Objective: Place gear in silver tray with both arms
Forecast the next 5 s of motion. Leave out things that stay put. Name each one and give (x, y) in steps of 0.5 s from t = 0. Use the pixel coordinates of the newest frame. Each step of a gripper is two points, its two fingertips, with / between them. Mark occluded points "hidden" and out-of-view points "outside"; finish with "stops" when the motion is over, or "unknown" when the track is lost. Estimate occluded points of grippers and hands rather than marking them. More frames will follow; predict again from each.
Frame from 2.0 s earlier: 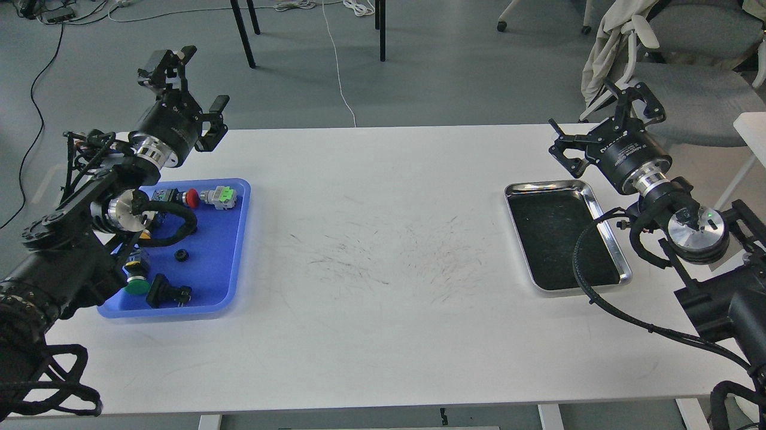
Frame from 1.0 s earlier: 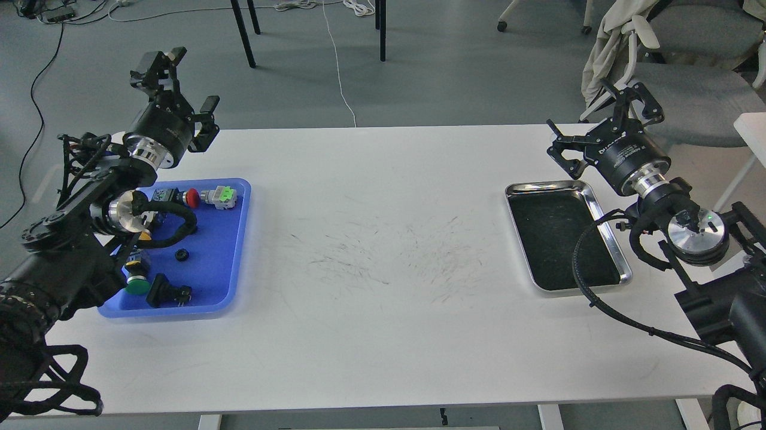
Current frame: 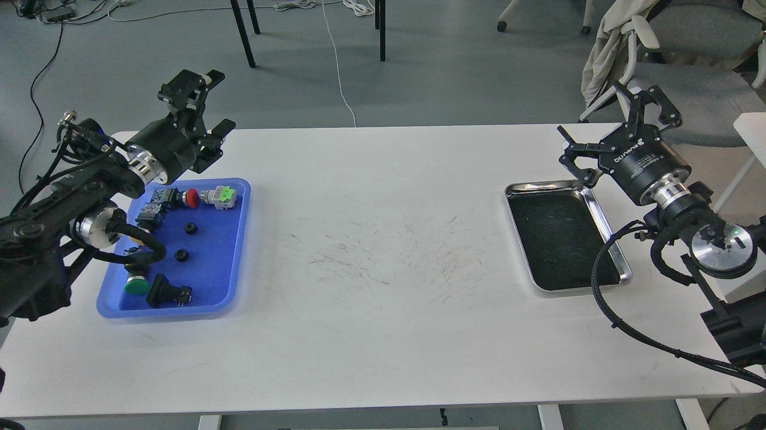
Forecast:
small black gear: (190, 228) (190, 228) hidden hidden (190, 228) (190, 228) (191, 203) hidden hidden hidden hidden
robot's left gripper: (225, 79)/(235, 123) (245, 195)/(209, 193) (227, 219)/(187, 208) (215, 225)/(177, 214) (212, 230)/(179, 222) (201, 236)/(186, 232) (201, 225)/(198, 224) (268, 132)/(264, 130) (450, 215)/(447, 213) (439, 236)/(436, 234) (438, 275)/(433, 273)
robot's right gripper: (618, 84)/(566, 125) (631, 67)/(575, 111) (628, 81)/(574, 123) (630, 96)/(578, 136) (630, 98)/(577, 138) (630, 98)/(577, 138) (627, 101)/(575, 141) (631, 98)/(578, 138) (641, 111)/(589, 149) stops

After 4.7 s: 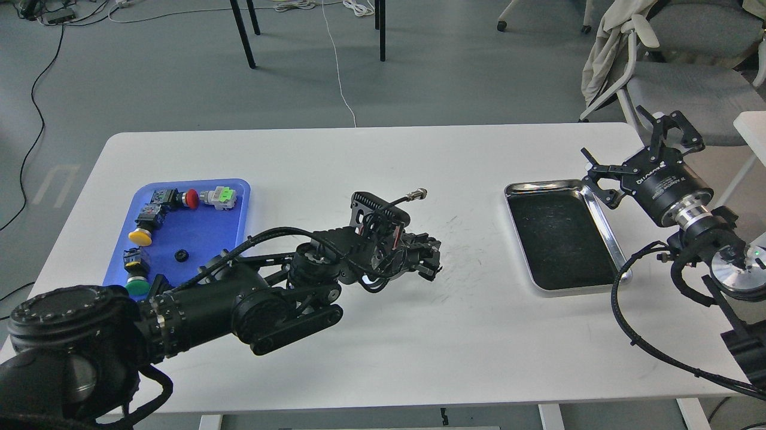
robot's left gripper: (437, 245)/(434, 243) (440, 280)/(429, 274) (477, 283)/(437, 259) (413, 66)/(374, 85) (182, 67)/(202, 116) (159, 109)/(188, 151) (151, 106)/(180, 149) stops
robot's right gripper: (642, 110)/(590, 148) (642, 113)/(590, 150) (639, 114)/(588, 152) (612, 87)/(563, 131) (553, 78)/(526, 135) (476, 76)/(506, 122) (419, 215)/(467, 212) (404, 273)/(449, 263) (412, 281)/(450, 272) (430, 285)/(452, 278) (443, 277)/(446, 276)

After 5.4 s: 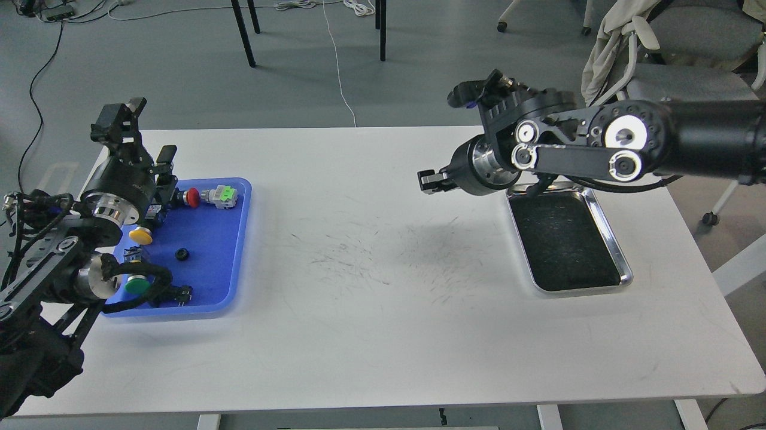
robot's left gripper: (143, 101)/(173, 143) (144, 102)/(173, 145) (146, 104)/(175, 147) (144, 106)/(173, 148) (142, 108)/(171, 150) (143, 103)/(171, 146) (120, 40)/(137, 90) (178, 122)/(142, 129) (209, 223)/(167, 209) (208, 250)/(171, 237) (204, 255)/(178, 245)
robot's right gripper: (441, 179)/(442, 179) (605, 159)/(606, 160) (591, 222)/(592, 222) (564, 211)/(566, 211) (541, 210)/(574, 219) (521, 127)/(547, 157) (678, 25)/(619, 75) (686, 134)/(627, 155) (692, 154)/(634, 172) (694, 159)/(635, 177) (693, 162)/(634, 179)

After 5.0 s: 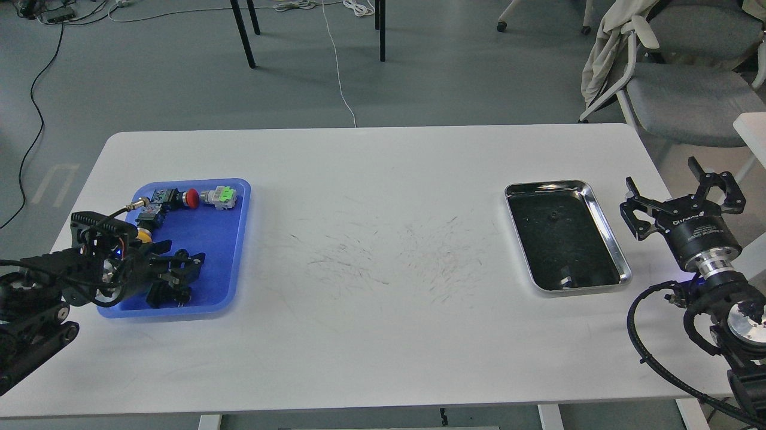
small black gear: (182, 254) (183, 254) (180, 254) (206, 195) hidden hidden hidden (431, 277) hidden (432, 277) (432, 277)
robot's left gripper: (204, 255)/(178, 245) (194, 259)/(180, 254) (187, 256)/(183, 254) (200, 202)/(196, 200) (370, 147)/(366, 145) (471, 245)/(467, 242) (437, 272)/(433, 269) (442, 278)/(425, 268) (488, 238)/(444, 222) (394, 57)/(362, 87) (175, 45)/(199, 97)
robot's right gripper: (693, 161)/(635, 179) (691, 165)/(634, 183) (690, 165)/(633, 183) (690, 163)/(632, 181) (696, 161)/(638, 179) (697, 161)/(639, 179) (697, 157)/(638, 176) (698, 158)/(639, 177) (696, 154)/(637, 173) (610, 100)/(559, 138) (462, 115)/(466, 165)

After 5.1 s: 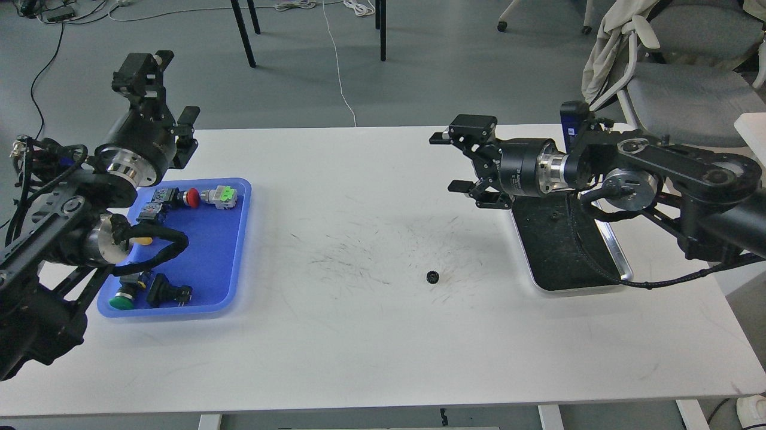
small black gear: (432, 277) (432, 277) (432, 277) (432, 277) (432, 277) (432, 277) (432, 277) (430, 269) (413, 222) (389, 162) hidden
robot's left gripper: (165, 55)/(193, 105) (149, 67)/(190, 113) (136, 63)/(177, 110) (99, 70)/(147, 115) (99, 72)/(147, 116) (103, 66)/(152, 112) (104, 65)/(153, 110) (103, 65)/(152, 110) (103, 64)/(152, 110) (107, 67)/(155, 112) (111, 64)/(159, 110)
robot's right gripper: (432, 149)/(453, 189) (402, 211)/(444, 224) (390, 245)/(433, 253) (423, 248)/(466, 255) (404, 256)/(447, 267) (408, 270)/(446, 279) (425, 276)/(443, 279) (440, 275)/(441, 276) (409, 219)/(410, 219) (472, 122)/(473, 122) (588, 154)/(588, 154)

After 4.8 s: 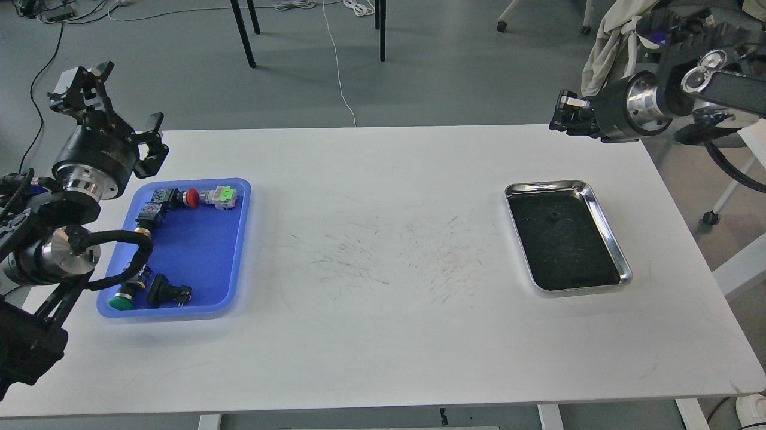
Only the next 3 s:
robot's left gripper: (111, 66)/(159, 112) (115, 65)/(163, 111) (122, 66)/(169, 111) (119, 65)/(167, 111) (115, 63)/(162, 109) (105, 33)/(154, 77) (175, 70)/(218, 107)
robot's right gripper: (564, 127)/(565, 127) (595, 207)/(596, 207) (577, 244)/(583, 246) (552, 232)/(588, 246) (575, 110)/(597, 147) (669, 5)/(629, 60) (669, 90)/(613, 122)

